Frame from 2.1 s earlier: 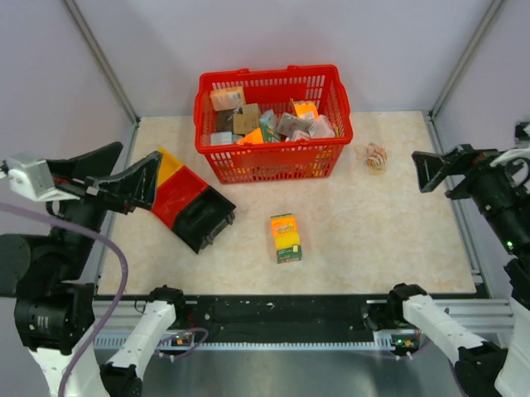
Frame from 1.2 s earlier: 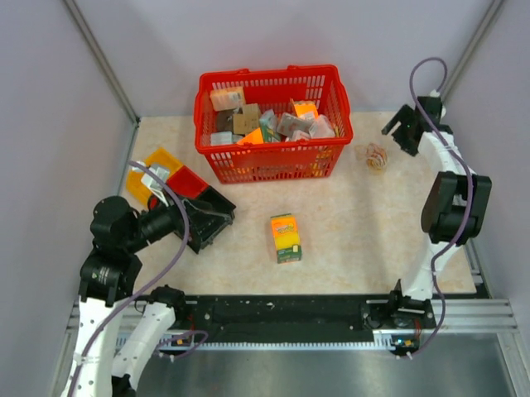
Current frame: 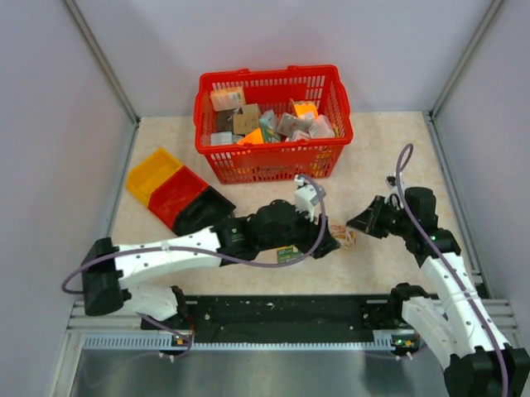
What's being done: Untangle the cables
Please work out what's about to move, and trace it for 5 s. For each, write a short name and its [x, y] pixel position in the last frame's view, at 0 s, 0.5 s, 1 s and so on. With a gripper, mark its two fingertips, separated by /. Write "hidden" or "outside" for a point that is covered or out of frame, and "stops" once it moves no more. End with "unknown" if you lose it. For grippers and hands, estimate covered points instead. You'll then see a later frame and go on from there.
white cable: [343, 236] [337, 244] [338, 243] [336, 242] [334, 237] [330, 227] [330, 194] [310, 150] [241, 146] [205, 179] [199, 175]
orange cable: [343, 236] [338, 247] [338, 246] [336, 247] [333, 241] [328, 231] [334, 226] [339, 223] stops
red cable: [343, 236] [338, 247] [338, 246] [336, 247] [333, 241] [328, 231] [334, 226] stops
yellow cable: [344, 238] [338, 248] [338, 248] [336, 249] [333, 243] [327, 234] [330, 231] stops
yellow cable: [344, 238] [338, 248] [338, 248] [336, 249] [333, 243] [327, 234] [330, 232] stops
robot's left gripper: [325, 236]/[338, 245] [341, 228]/[351, 234] [339, 226]/[353, 235] [334, 225]/[345, 232] [343, 222]/[343, 222] [341, 203]/[341, 203] [360, 182]/[360, 182] [312, 107]/[312, 107] [220, 105]/[220, 105] [197, 150]/[197, 150] [181, 138]/[181, 138]
robot's right gripper: [348, 223]/[348, 223] [342, 220]/[342, 220] [341, 221]/[341, 221] [340, 222]/[341, 222] [350, 216]/[366, 224] [336, 233]/[347, 239] [354, 235]/[354, 235] [367, 211]/[373, 215] [348, 217]/[358, 221] stops

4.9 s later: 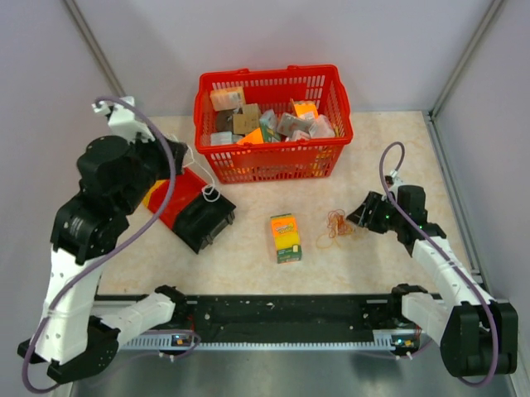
white cable: [200, 172] [197, 192] [198, 190] [193, 185] [198, 186] [204, 212] [208, 226] stops
robot's left gripper: [185, 145]/[185, 145] [183, 131]/[183, 131] [182, 132]/[182, 132] [172, 120]/[172, 120] [177, 115]/[177, 115] [184, 157]/[184, 157] [202, 207]/[202, 207] [197, 210]/[214, 203] [211, 226]/[219, 224] [209, 226]/[217, 225] [211, 228]/[212, 228]
robot's right gripper: [348, 217]/[357, 220] [348, 221]/[357, 224] [348, 221]/[357, 224] [348, 222]/[357, 225] [347, 223]/[357, 226] [344, 221]/[358, 225] [344, 221]/[358, 225] [343, 223]/[357, 226] stops

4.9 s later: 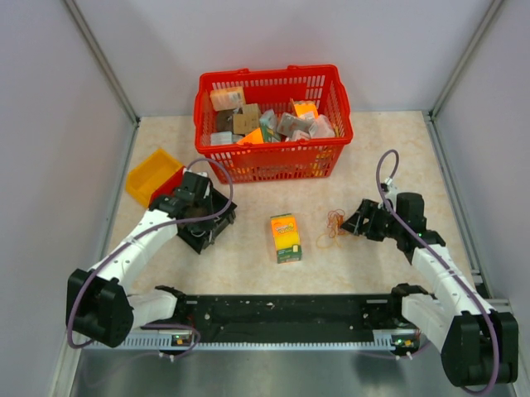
orange cable: [338, 223] [338, 223] [338, 223] [336, 223] [335, 226] [335, 225] [335, 225] [335, 225] [336, 223] [341, 206] [357, 181]
yellow cable: [334, 233] [334, 233] [334, 233] [334, 233] [335, 236] [335, 237] [331, 237] [331, 237] [333, 233] [338, 220] [348, 242]
yellow cable: [332, 236] [332, 236] [332, 236] [332, 236] [334, 240] [334, 240] [330, 240] [330, 240] [331, 236] [337, 224] [347, 251]
robot's left gripper: [211, 228]/[213, 228] [206, 214]/[206, 214] [197, 211]/[215, 208] [286, 225]/[306, 230] [326, 218]/[343, 222] [320, 223]/[334, 226] [316, 224]/[329, 228] [317, 219]/[325, 221] [324, 220]/[324, 220] [356, 196]/[356, 196] [349, 150]/[349, 150]
robot's right gripper: [341, 226]/[355, 229] [341, 226]/[355, 229] [348, 228]/[362, 235] [352, 229]/[353, 230] [356, 226]/[356, 226] [356, 228]/[356, 228] [355, 229]/[355, 229] [354, 230]/[354, 230] [350, 230]/[357, 232] [341, 218]/[352, 223] [379, 225]/[380, 226]

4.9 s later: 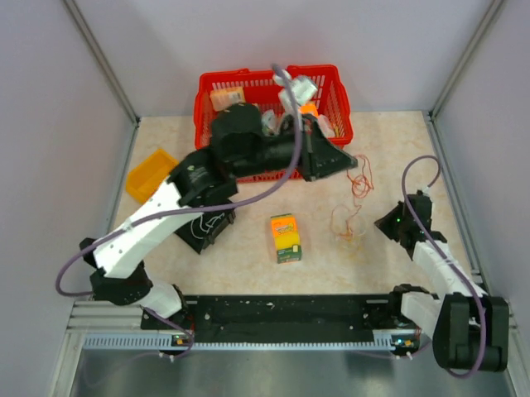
orange cable: [359, 184] [344, 167] [222, 203] [172, 179] [173, 187] hidden [176, 194] [176, 194] [176, 194] [176, 194] hidden
red cable: [344, 223] [326, 251] [325, 251] [325, 251] [325, 251] [325, 251] hidden [325, 251] [335, 244] [345, 238] [342, 216]
yellow cable: [348, 237] [348, 269] [348, 270] [348, 270] [348, 270] [348, 270] [348, 270] [348, 270] [334, 253] [330, 220] [289, 178]
yellow cable: [348, 246] [344, 279] [344, 279] [344, 279] [344, 279] [344, 279] [344, 279] [344, 279] [340, 276] stops
robot's left gripper: [356, 162]/[356, 162] [318, 121]/[318, 121] [228, 160]/[228, 160] [163, 159]/[163, 159] [156, 188]/[182, 171] [238, 206]/[255, 206] [315, 245]/[335, 255] [322, 247]/[322, 247] [339, 218]/[339, 218] [332, 205]/[332, 205] [280, 164]/[280, 164]
robot's right gripper: [376, 222]/[377, 223] [350, 200]/[366, 204] [338, 219]/[353, 219] [337, 223]/[353, 223] [337, 223]/[353, 223] [343, 237]/[358, 244] [346, 242]/[360, 250] [346, 245]/[360, 253] [339, 245]/[345, 248] [365, 240]/[367, 241] [390, 232]/[390, 232]

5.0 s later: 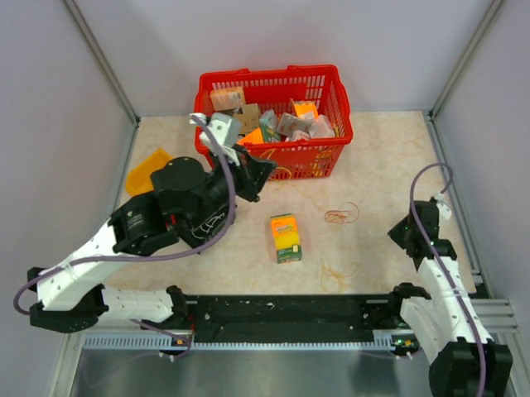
red cable: [341, 214] [253, 240] [229, 221] [289, 221] [316, 214] [311, 209] [334, 206] [376, 217] [375, 219] [370, 218] [368, 218]
yellow cable: [286, 175] [218, 168] [210, 178] [253, 164] [300, 159] [313, 160] [282, 165] [211, 195] [176, 180] [153, 169] [149, 171]
robot's left gripper: [274, 162]/[274, 162] [205, 150]/[205, 150] [193, 145]/[193, 145] [248, 134]/[248, 134] [292, 134]/[292, 134] [307, 136]/[307, 136] [281, 132]/[281, 132] [186, 147]/[186, 147] [161, 135]/[161, 135] [119, 124]/[119, 124] [128, 145]/[128, 145]
robot's right gripper: [393, 232]/[393, 232] [397, 232]/[397, 232] [394, 228]/[397, 233] [329, 224]/[343, 219] [309, 233]/[317, 219] [319, 207]/[320, 206] [357, 204]/[358, 205] [401, 225]/[401, 225] [385, 219]/[385, 219] [381, 220]/[381, 220] [378, 219]/[378, 219]

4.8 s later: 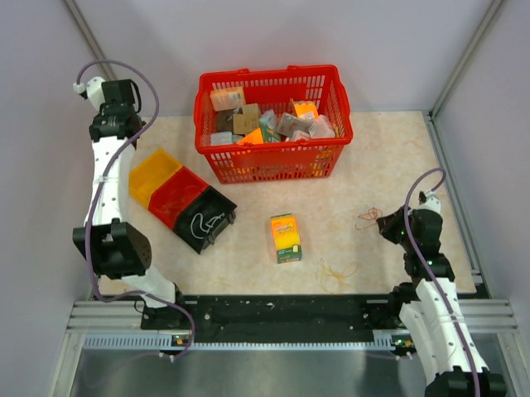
red cable: [369, 218] [366, 218] [364, 218] [364, 219] [364, 220] [362, 222] stops
robot's left gripper: [126, 131]/[126, 131] [118, 153]/[118, 153] [123, 158]/[123, 158] [132, 172]/[153, 152] [149, 176]/[168, 156] [117, 201]/[127, 176] [127, 204]/[132, 186] [133, 201]/[135, 192] [134, 195]/[134, 195] [155, 156]/[155, 156] [150, 177]/[150, 177]
robot's right gripper: [379, 219]/[379, 219] [376, 221]/[376, 221] [374, 221]/[374, 221] [373, 221]/[373, 221] [373, 223]/[373, 223] [371, 226]/[371, 226] stops

